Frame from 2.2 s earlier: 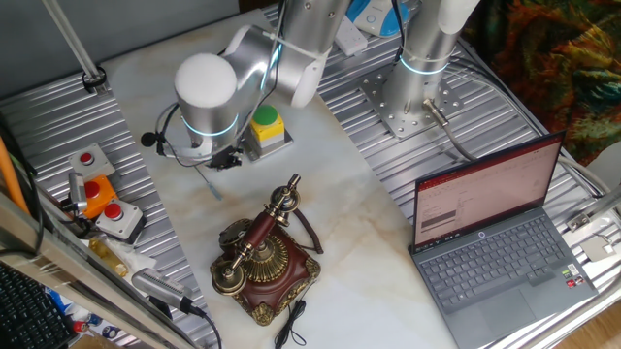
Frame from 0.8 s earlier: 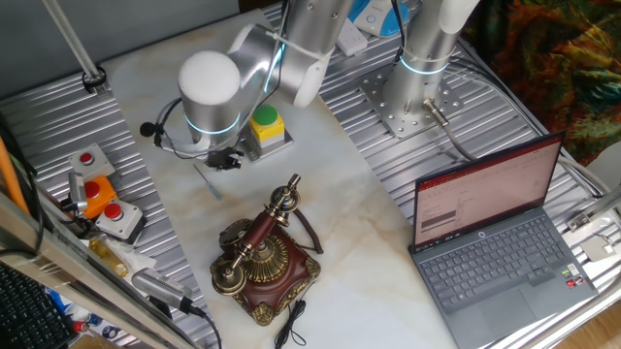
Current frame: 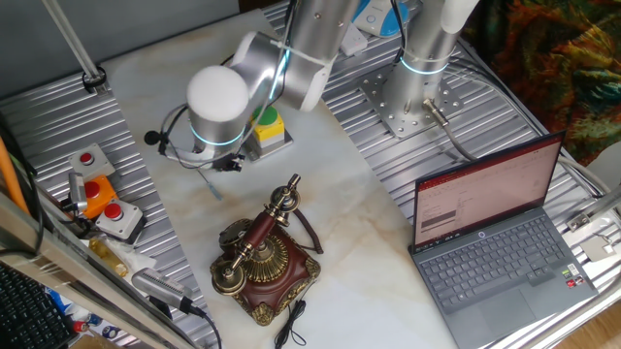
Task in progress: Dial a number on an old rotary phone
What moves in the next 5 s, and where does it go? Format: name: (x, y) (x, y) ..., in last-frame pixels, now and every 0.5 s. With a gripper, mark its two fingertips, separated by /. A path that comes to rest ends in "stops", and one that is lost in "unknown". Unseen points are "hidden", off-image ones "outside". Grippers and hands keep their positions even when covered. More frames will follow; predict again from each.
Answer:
gripper: (217, 167)/(217, 167) (218, 169)/(216, 168) (217, 169)/(217, 169) (216, 168)/(216, 168) (213, 170)/(213, 170) (206, 175)/(206, 175) (205, 177)/(205, 177) (205, 177)/(204, 177) stops

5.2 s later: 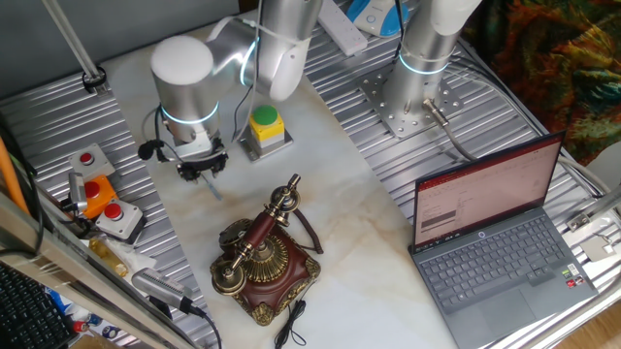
gripper: (210, 176)/(198, 181) (210, 177)/(199, 181) (208, 178)/(201, 180) (208, 178)/(201, 180) (208, 179)/(201, 181) (207, 180)/(200, 183) (203, 185)/(202, 185) stops

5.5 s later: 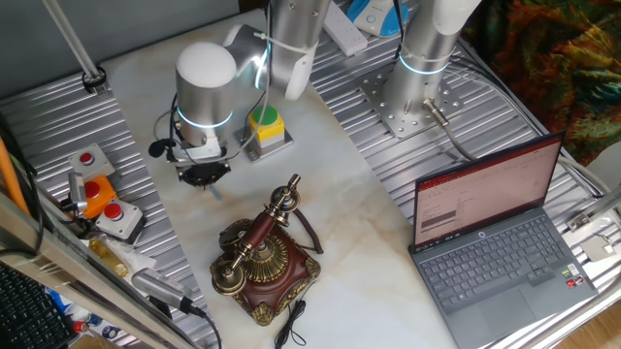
small screwdriver with blue-gray handle: (209, 182) (209, 182) (209, 182) (209, 182) (212, 180) (215, 171) (216, 170) (217, 169) stops
gripper: (203, 188)/(203, 188) (203, 186)/(203, 186) (203, 185)/(203, 185) (204, 186)/(203, 186) (207, 183)/(196, 184) (215, 178)/(191, 178) (222, 174)/(194, 173) (224, 182)/(200, 182) (217, 174)/(201, 172) (210, 188)/(195, 186) (199, 185)/(196, 184)

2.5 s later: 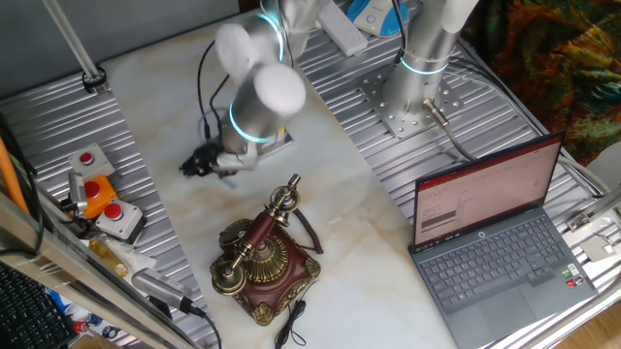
small screwdriver with blue-gray handle: (215, 171) (216, 170) (217, 169) (218, 168) (219, 167) (221, 166) (222, 166) (223, 165) stops
gripper: (215, 178)/(191, 178) (222, 174)/(194, 173) (224, 182)/(200, 182) (217, 174)/(201, 172) (210, 188)/(195, 186) (199, 185)/(196, 184) (188, 177)/(185, 176) (174, 165)/(174, 165) (163, 155)/(163, 155) (158, 151)/(158, 151) (155, 150)/(155, 150)

